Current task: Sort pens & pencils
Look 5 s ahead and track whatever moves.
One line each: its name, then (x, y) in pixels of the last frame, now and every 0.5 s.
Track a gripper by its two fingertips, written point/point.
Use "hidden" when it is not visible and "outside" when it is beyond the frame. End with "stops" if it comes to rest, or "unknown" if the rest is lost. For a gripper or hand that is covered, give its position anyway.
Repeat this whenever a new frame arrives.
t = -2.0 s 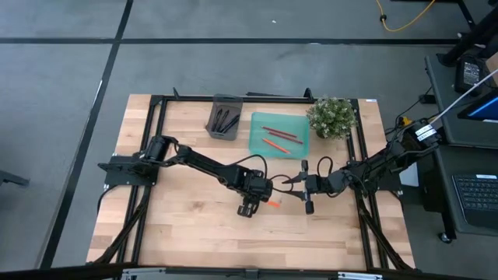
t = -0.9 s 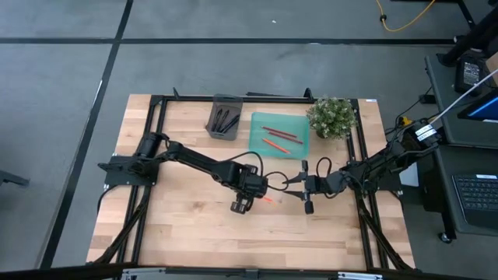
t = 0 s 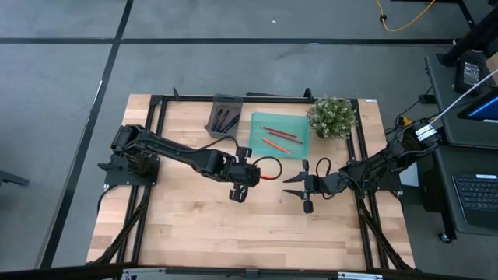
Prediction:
orange pen: (258, 176) (268, 176) (270, 177) (270, 177) (270, 177) (270, 175) (271, 164) (270, 144) (277, 137) (277, 141) (279, 149)
robot's left gripper: (252, 173)/(252, 174) (260, 173)/(259, 174) (262, 173)/(261, 174) (262, 173)/(262, 174) (262, 174)/(262, 174) (262, 172)/(262, 172) (247, 157)/(247, 157) (238, 167)/(238, 167) (234, 171)/(234, 171) (234, 177)/(234, 178) (236, 184)/(236, 185)
robot's right gripper: (283, 191)/(283, 183) (282, 189)/(282, 180) (278, 185)/(278, 177) (276, 186)/(276, 178) (276, 183)/(276, 180) (276, 180)/(276, 179) (278, 166)/(278, 165) (279, 149)/(280, 148) (283, 140)/(284, 139) (284, 140)/(285, 139) (282, 145)/(284, 138)

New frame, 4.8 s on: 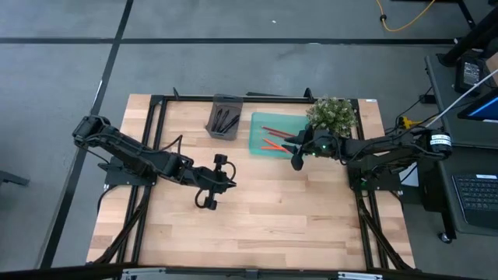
robot's left gripper: (236, 184)/(236, 185) (237, 185)/(237, 185) (230, 190)/(229, 192) (201, 192)/(200, 194) (195, 196)/(194, 199) (194, 198)/(193, 200) (196, 199)/(194, 201) (195, 189)/(194, 192) (200, 156)/(200, 158) stops
robot's right gripper: (282, 145)/(284, 140) (281, 143)/(284, 136) (287, 153)/(288, 146) (301, 172)/(300, 163) (305, 194)/(304, 184) (298, 203)/(297, 193) (298, 191)/(297, 182) (297, 190)/(296, 181) (297, 190)/(296, 181) (295, 185)/(294, 176) (295, 185)/(294, 176)

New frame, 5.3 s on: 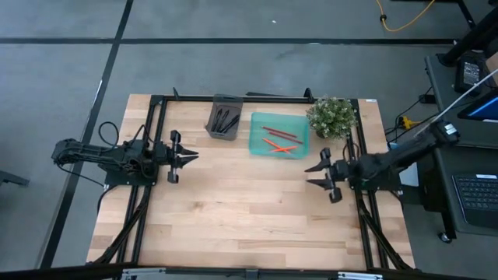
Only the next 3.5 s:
robot's right gripper: (306, 181)/(304, 172) (317, 176)/(314, 167) stops

